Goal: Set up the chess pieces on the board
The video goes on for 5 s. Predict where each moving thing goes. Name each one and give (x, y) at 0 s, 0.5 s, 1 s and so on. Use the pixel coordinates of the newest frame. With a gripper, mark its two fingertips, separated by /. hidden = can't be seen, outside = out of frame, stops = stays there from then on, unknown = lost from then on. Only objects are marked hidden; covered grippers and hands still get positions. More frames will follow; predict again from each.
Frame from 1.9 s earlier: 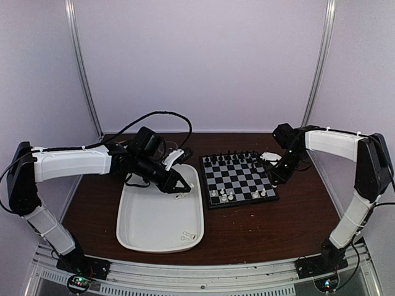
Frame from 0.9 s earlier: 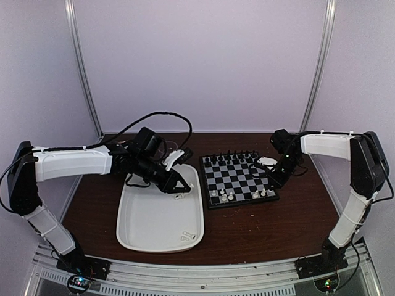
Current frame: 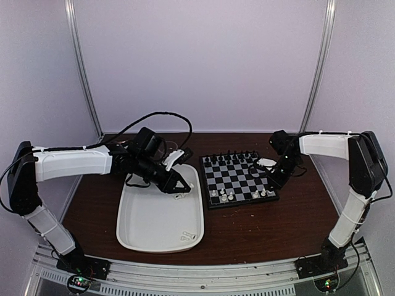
white rook: (191, 186) (191, 186) (192, 186) (199, 179) (204, 170) (205, 169) (203, 168) (199, 160) (196, 150) stops
robot's left gripper: (188, 189)/(189, 190) (188, 189)/(189, 190) (188, 190)/(189, 190) (197, 181)/(198, 182) (202, 174)/(203, 174) (203, 173)/(204, 174) (202, 173)/(203, 174) (191, 167)/(197, 175) (192, 155)/(200, 161) (192, 149)/(197, 151) (196, 152)/(201, 154)
robot's right gripper: (270, 190)/(271, 188) (270, 190)/(271, 189) (271, 187)/(275, 183) (256, 159)/(258, 153) (213, 168)/(214, 166) (206, 165)/(206, 165) (204, 169)/(204, 169) (201, 160)/(201, 162) (199, 147)/(199, 149) stops

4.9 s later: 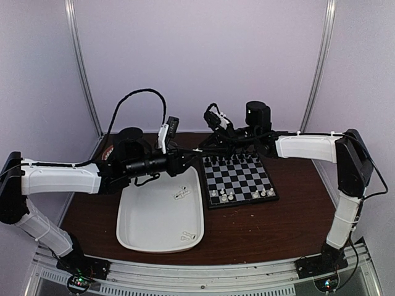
white rook: (197, 150) (197, 150) (197, 150) (197, 150) (198, 151) (211, 153) (217, 175) (215, 188) (213, 199) stops
robot's left gripper: (197, 153)/(201, 155) (195, 149)/(198, 150) (195, 149)/(198, 150) (195, 149)/(198, 150) (196, 150)/(197, 150) (207, 147)/(208, 148) (212, 175)/(214, 176) (213, 194)/(215, 196) (212, 198)/(213, 200) stops
robot's right gripper: (200, 148)/(199, 150) (200, 148)/(199, 150) (200, 148)/(199, 150) (200, 148)/(199, 150) (200, 148)/(199, 150) (243, 136)/(246, 140) (267, 165)/(274, 162) (270, 166)/(277, 161) stops

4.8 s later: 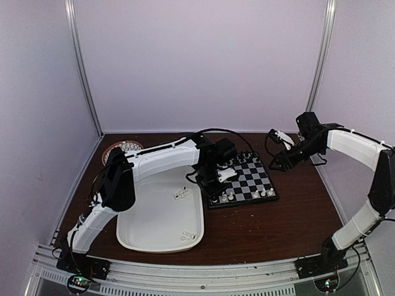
robot's left gripper: (214, 199)/(215, 200) (214, 198)/(216, 200) (213, 197)/(217, 201) (203, 176)/(208, 184) (181, 189)/(184, 191) (182, 193)/(185, 196) (180, 195)/(185, 200) (182, 197)/(185, 199) (176, 196)/(179, 198) (177, 192)/(180, 194) (175, 196)/(178, 197)
robot's right gripper: (269, 167)/(276, 163) (269, 168)/(276, 163) (269, 169)/(275, 164) (268, 169)/(275, 164) (268, 169)/(274, 164) (268, 169)/(274, 164) (268, 169)/(274, 164) (268, 169)/(274, 164) (266, 166)/(272, 162) (242, 164)/(245, 157) (243, 173)/(247, 166)

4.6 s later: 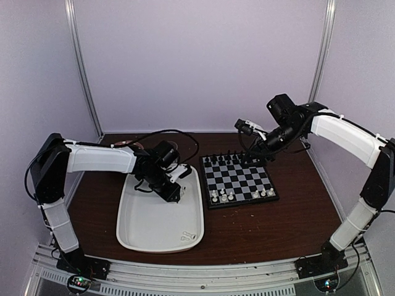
white queen: (179, 200) (183, 201) (187, 202) (191, 203) (190, 203) hidden hidden hidden (189, 185) (194, 182) (197, 181)
white pawn: hidden hidden (176, 207) (176, 213) (174, 216) (176, 216) (176, 218) (174, 220) (171, 221) (166, 220) (162, 218)
robot's left gripper: (176, 198)/(179, 200) (175, 196)/(177, 197) (174, 198)/(179, 201) (182, 199)/(186, 200) (177, 201)/(194, 205) (179, 200)/(197, 205) (183, 202)/(187, 204) (174, 198)/(177, 200) (187, 189)/(190, 191) (194, 183)/(196, 185) (195, 182)/(197, 184)
robot's right gripper: (242, 166)/(244, 159) (243, 174)/(247, 167) (243, 174)/(246, 167) (243, 176)/(246, 169) (243, 177)/(247, 170) (244, 178)/(247, 170) (244, 177)/(247, 170) (242, 166)/(245, 159) (218, 169)/(221, 162) (201, 179)/(205, 175) (198, 179)/(200, 178)

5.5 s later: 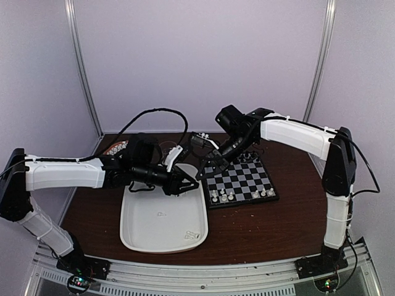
white queen: (197, 181) (221, 184) (243, 187) (242, 190) (241, 193) stops
robot's left gripper: (195, 182)/(198, 185) (185, 182)/(194, 190) (179, 180)/(190, 188) (173, 175)/(185, 182) (172, 175)/(184, 182) (172, 175)/(184, 182) (172, 176)/(183, 183) (172, 177)/(184, 184) (157, 173)/(177, 181) (161, 183)/(170, 189) (154, 206)/(159, 213)
robot's right gripper: (197, 179)/(198, 179) (225, 178)/(226, 177) (243, 185)/(244, 183) (242, 188)/(243, 186) (240, 191)/(241, 189) (239, 192)/(240, 190) (239, 193)/(240, 191) (239, 193)/(241, 190) (242, 183)/(244, 177) (257, 167)/(260, 161) (257, 170)/(260, 165)

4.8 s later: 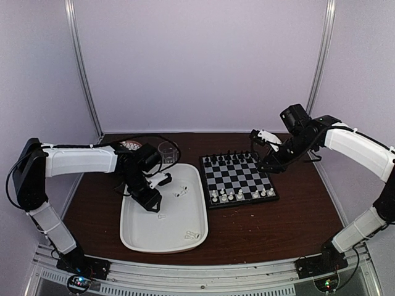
white pawn: (162, 216) (162, 216) hidden hidden (175, 184) (187, 172) (195, 165) (199, 167) (200, 171) stops
robot's left gripper: (150, 204)/(158, 211) (157, 211)/(160, 217) (160, 212)/(161, 218) (160, 215)/(161, 219) (162, 206)/(163, 209) (186, 171)/(188, 172) (194, 166)/(195, 167) (196, 171)/(198, 172) (198, 173)/(200, 174) stops
robot's right gripper: (258, 170)/(262, 164) (257, 170)/(260, 164) (257, 170)/(260, 164) (257, 170)/(260, 164) (257, 169)/(260, 163) (228, 162)/(231, 156) (202, 172)/(205, 166) (200, 168)/(202, 164) (199, 169)/(200, 168) stops

